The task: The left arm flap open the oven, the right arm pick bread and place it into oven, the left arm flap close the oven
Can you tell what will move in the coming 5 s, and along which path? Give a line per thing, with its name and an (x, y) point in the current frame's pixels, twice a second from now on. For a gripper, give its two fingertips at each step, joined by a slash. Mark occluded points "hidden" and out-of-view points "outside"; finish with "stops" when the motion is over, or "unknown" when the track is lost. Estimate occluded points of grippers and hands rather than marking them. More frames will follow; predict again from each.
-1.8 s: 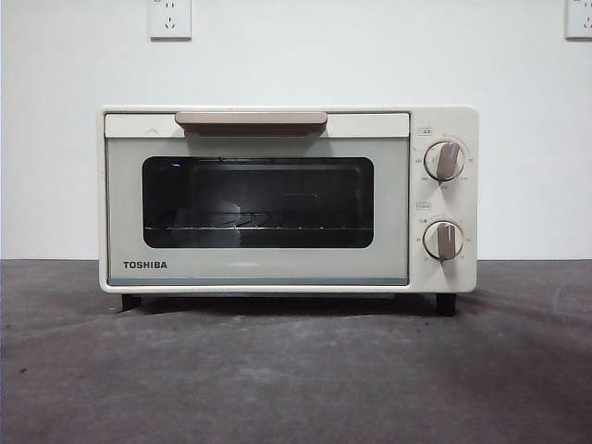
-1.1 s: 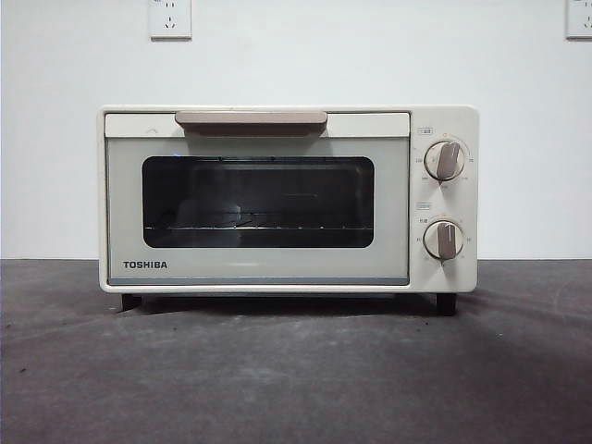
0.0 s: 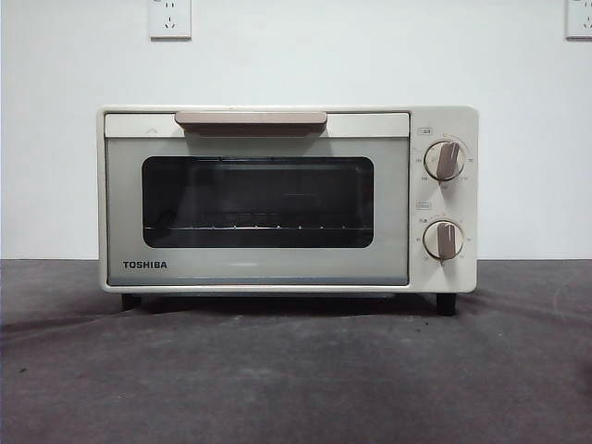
golden bread roll: hidden hidden hidden hidden hidden hidden hidden hidden (574, 239) (576, 130) (579, 16)
right gripper: outside outside outside outside outside outside (590, 331)/(590, 331) (590, 332)/(590, 332) (569, 264)/(590, 269) (565, 123)/(590, 131) (572, 10)/(590, 19)

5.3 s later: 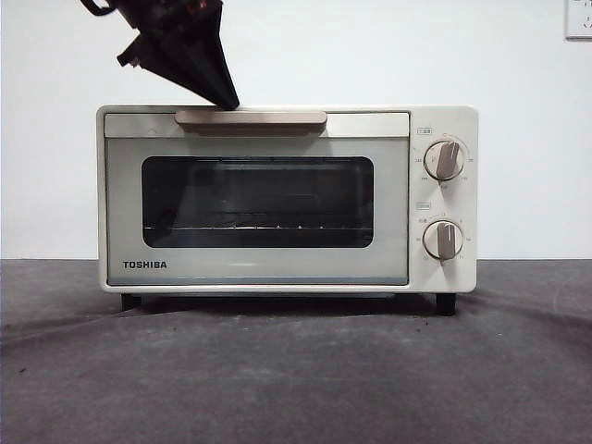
toaster oven door with glass window: (257, 198) (257, 197) (256, 198) (253, 202) (250, 213) (246, 238) (245, 275) (245, 306) stops
golden bread roll: hidden hidden hidden hidden hidden hidden hidden hidden (433, 42) (309, 140) (295, 192)
left gripper: (229, 109)/(238, 104) (232, 113)/(240, 109) (232, 116)/(241, 111) (234, 137)/(244, 131) (222, 172)/(232, 165) (200, 237)/(211, 229) (177, 288)/(189, 278) (127, 196)/(141, 186) (78, 47)/(92, 37) outside outside
right gripper: outside outside outside outside outside outside outside outside outside (305, 102)/(340, 132) (295, 164)/(326, 188)

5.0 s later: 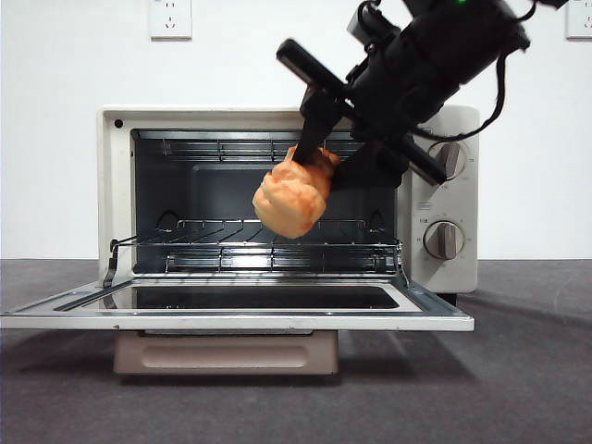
toaster oven door with glass window: (245, 306) (245, 306) (245, 306) (245, 306) (245, 306) (245, 306) (245, 306) (246, 256) (257, 201) stops
golden bread roll: (295, 191) (296, 201) (272, 215) (272, 215) (272, 215) (272, 215) (272, 215) (277, 201) (281, 205) stops
left gripper: outside outside outside (7, 67)/(19, 57) (11, 158)/(21, 150) (16, 298)/(23, 292) (10, 357)/(18, 349) (57, 308)/(64, 300) (125, 177)/(127, 172) (132, 101)/(134, 95) (117, 47)/(119, 41)
right gripper: (295, 164)/(326, 188) (299, 177)/(328, 198) (284, 176)/(343, 208) (303, 73)/(371, 120) outside outside outside outside outside outside outside

